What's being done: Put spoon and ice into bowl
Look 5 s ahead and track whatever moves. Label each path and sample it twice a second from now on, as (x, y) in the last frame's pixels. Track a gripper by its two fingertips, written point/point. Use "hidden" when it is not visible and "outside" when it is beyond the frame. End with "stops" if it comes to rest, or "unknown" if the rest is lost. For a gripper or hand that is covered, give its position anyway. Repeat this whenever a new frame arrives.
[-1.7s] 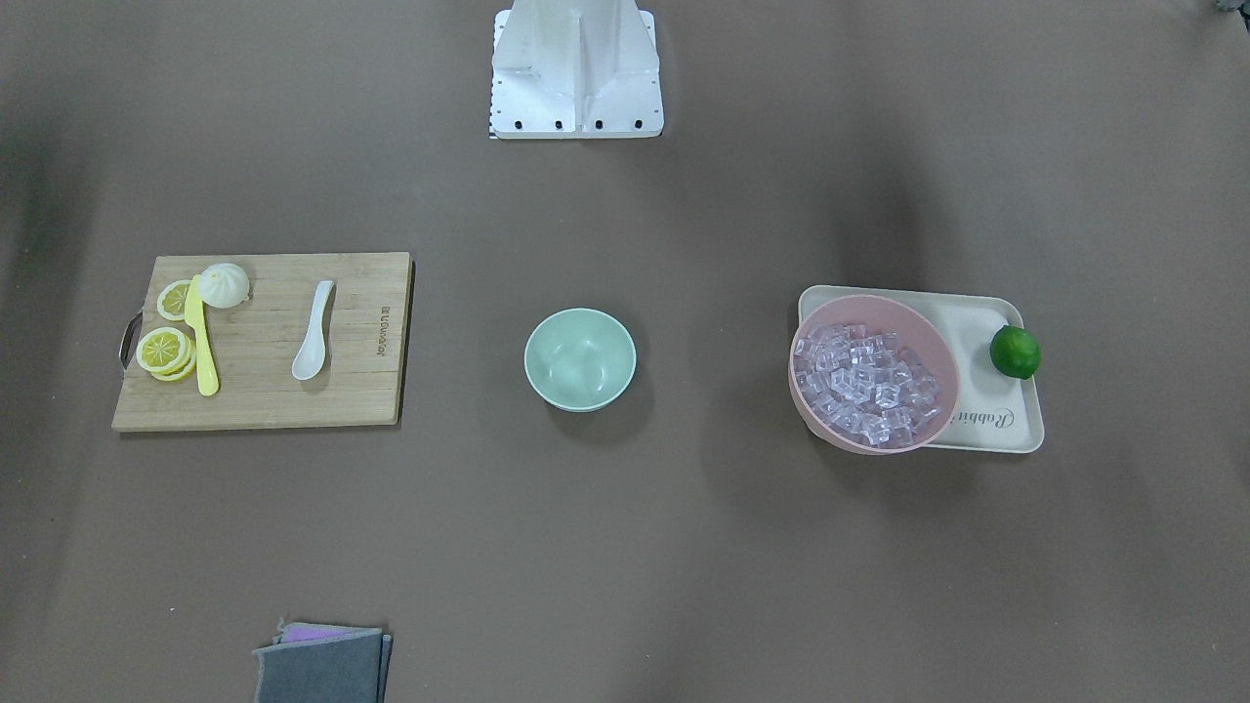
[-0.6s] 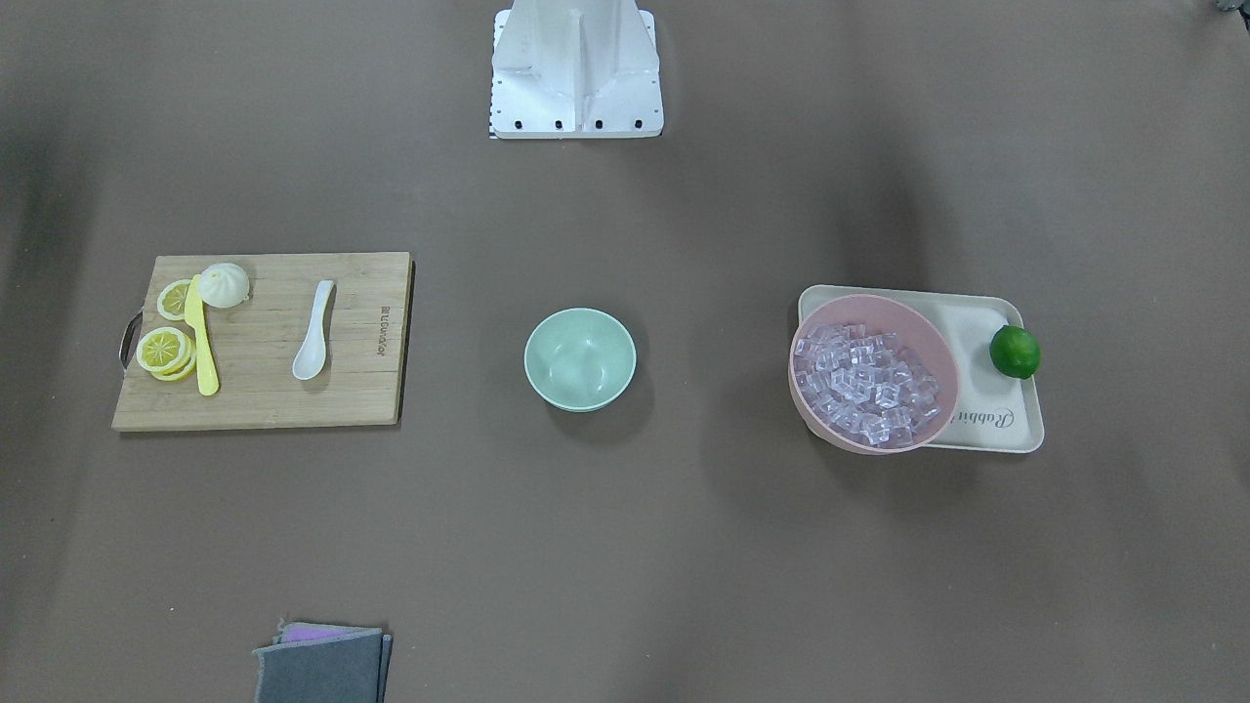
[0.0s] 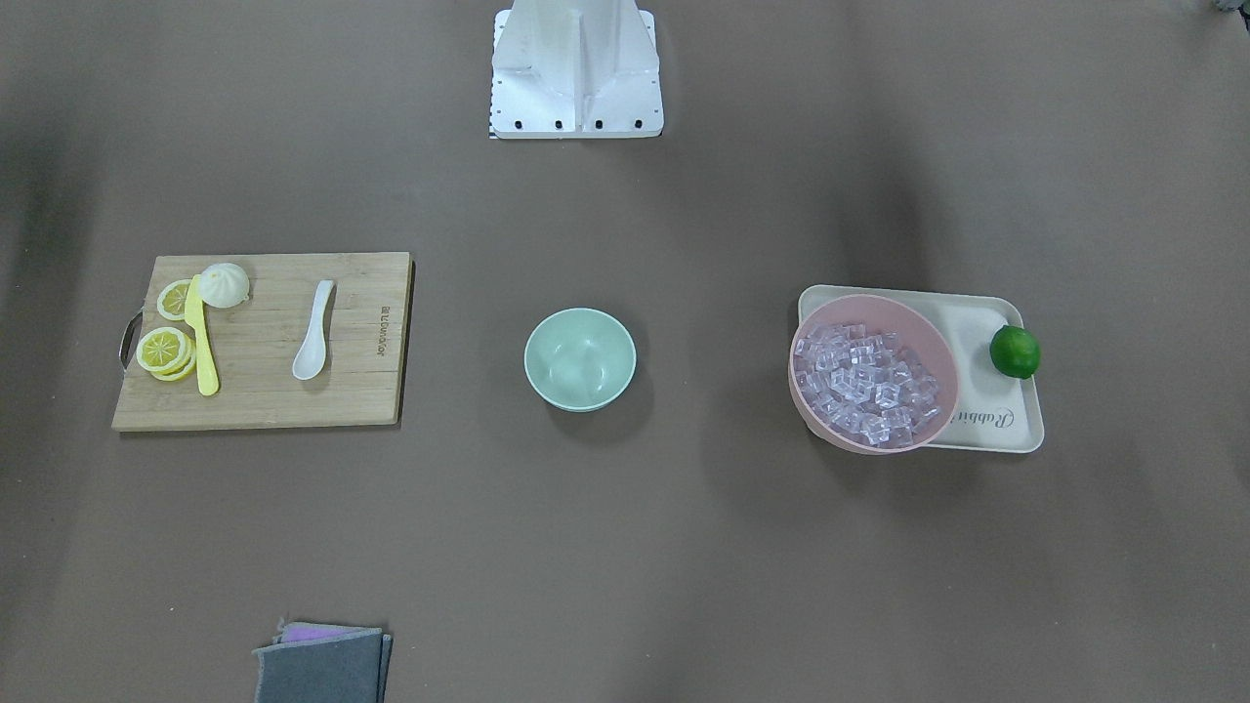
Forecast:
robot's left gripper: outside outside outside outside outside outside outside outside (1231, 302)/(1155, 271) (1104, 351)/(1031, 309) (1046, 372)/(967, 339)

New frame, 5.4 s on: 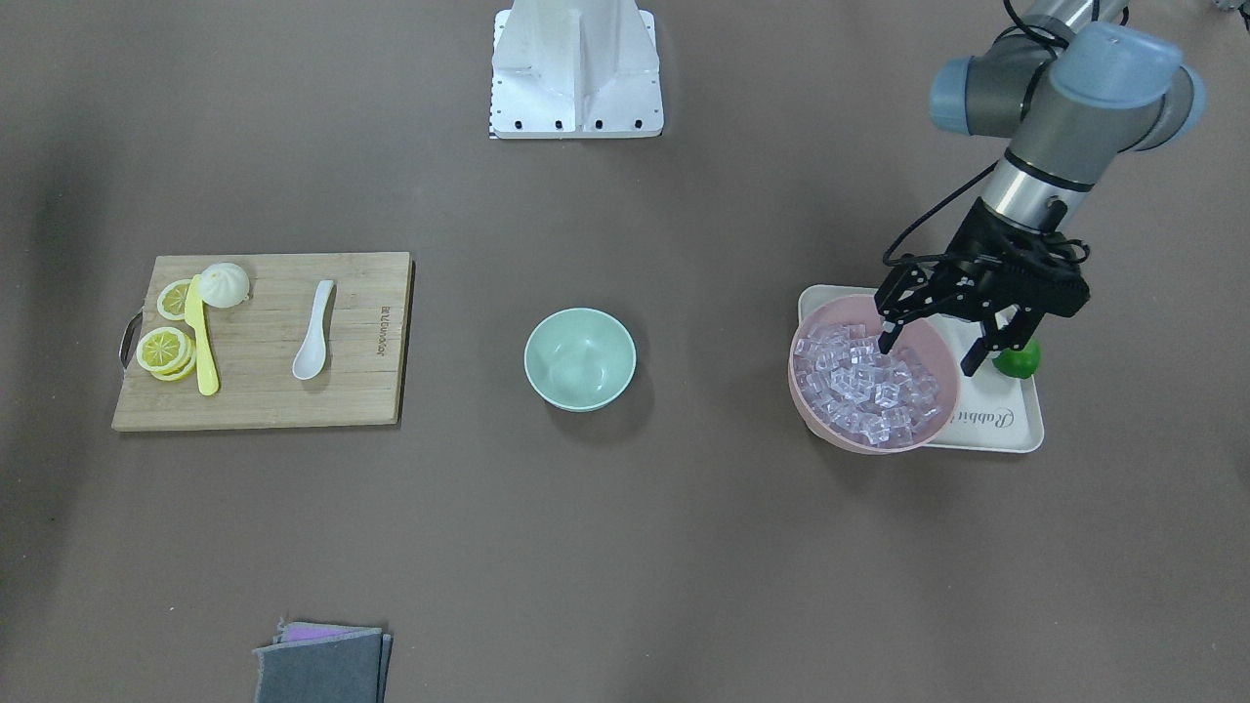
clear ice cube: (865, 351) (865, 351) (865, 351) (865, 351) (865, 351) (865, 351) (865, 351) (865, 350) (864, 347) (863, 345) (821, 348)
robot's left gripper: (967, 373)/(889, 351) (901, 357)/(830, 337) (886, 350)/(822, 332) (871, 350)/(834, 340) (874, 351)/(840, 342) (885, 355)/(851, 347) (883, 355)/(849, 347) (877, 354)/(852, 348) (876, 349)/(859, 344) (895, 338)/(878, 333) (815, 338)/(798, 334)
robot's right gripper: outside outside (23, 330)/outside (59, 335)/outside (75, 341)/outside (93, 345)/(13, 359) (95, 346)/(14, 360) (95, 348)/(14, 361) (111, 351)/(31, 365) (146, 351)/(66, 365) (251, 344)/(177, 349)

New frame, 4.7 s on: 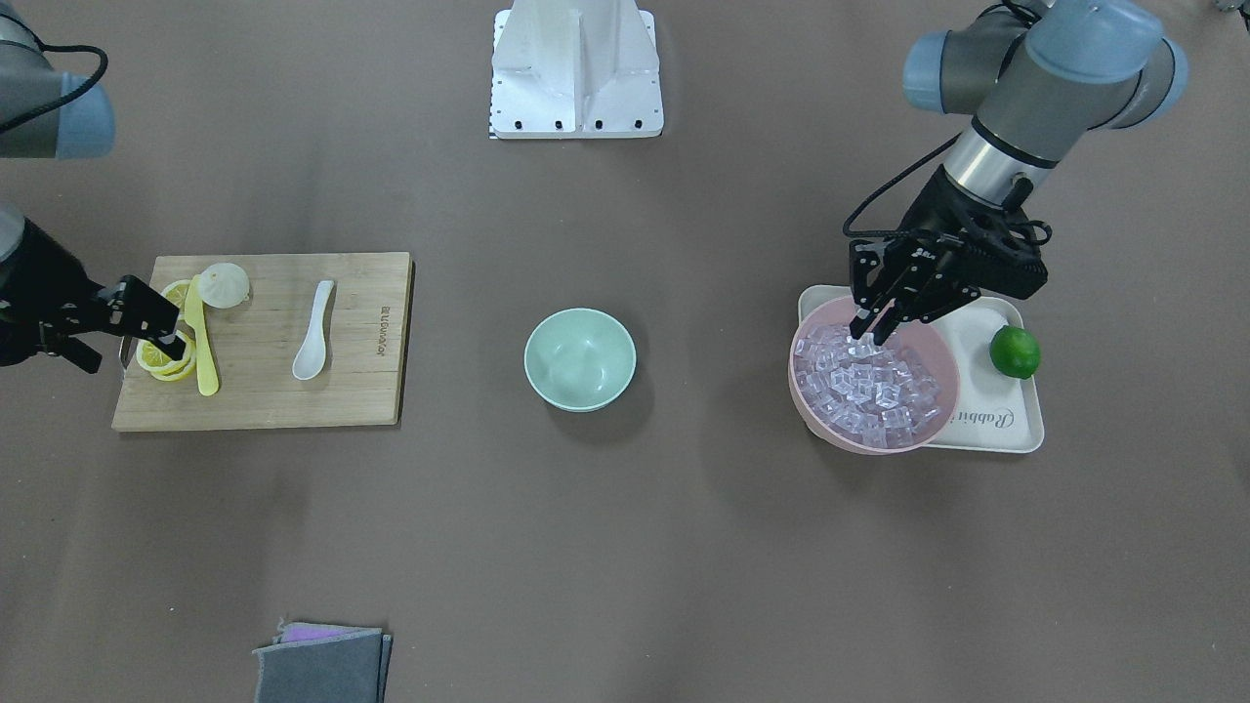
white ceramic spoon: (312, 334) (312, 334) (312, 334) (313, 334) (314, 333) (316, 332) (325, 327) (367, 332) (425, 344) (483, 352) (536, 344)
clear ice cube: (863, 344) (797, 351) (730, 358) (674, 362) (650, 355) (627, 349) (595, 350) (578, 355) (568, 361) stops
robot's left gripper: (874, 341)/(856, 336) (769, 339)/(752, 335) (696, 351)/(678, 347) (691, 359)/(673, 356) (673, 358)/(656, 355) (634, 344)/(616, 340) (596, 346)/(578, 343) (626, 346)/(564, 335) (749, 330)/(673, 306) (972, 343)/(886, 316) (1149, 341)/(1050, 304)
robot's right gripper: (184, 353)/(105, 363) (283, 336)/(211, 338) (332, 319)/(268, 321) (341, 317)/(292, 318) (330, 317)/(316, 317) (334, 313)/(322, 313) (347, 305)/(334, 306) (379, 308)/(366, 309) (432, 319)/(418, 319) (498, 330)/(484, 330) (555, 319)/(542, 319)

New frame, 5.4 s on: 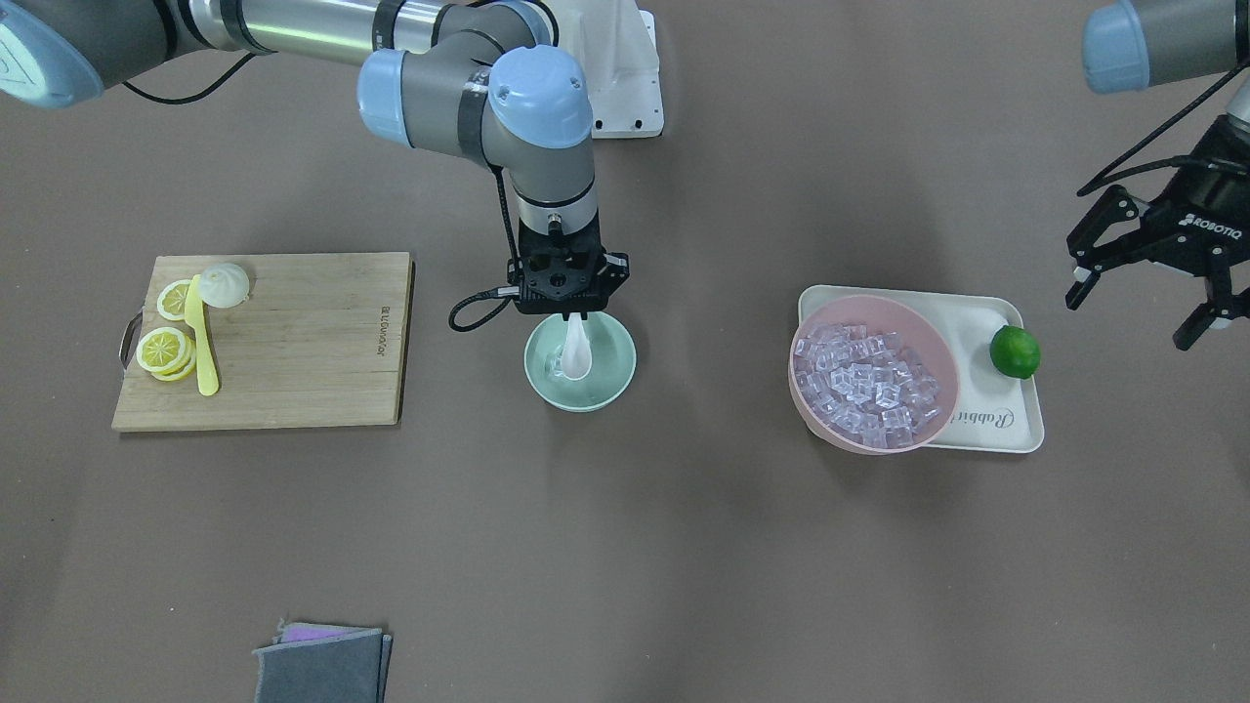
robot's left gripper: (1171, 345)/(1071, 308) (1175, 351)/(1075, 316) (1179, 356)/(1079, 323) (1181, 372)/(1084, 341) (1205, 372)/(1114, 349) outside/(1162, 333) outside/(1230, 309) outside outside outside outside
robot's right gripper: (585, 318)/(572, 319) (604, 321)/(572, 322) (600, 309)/(524, 312) (424, 316)/(340, 334) (235, 351)/(138, 374) outside outside outside outside outside outside

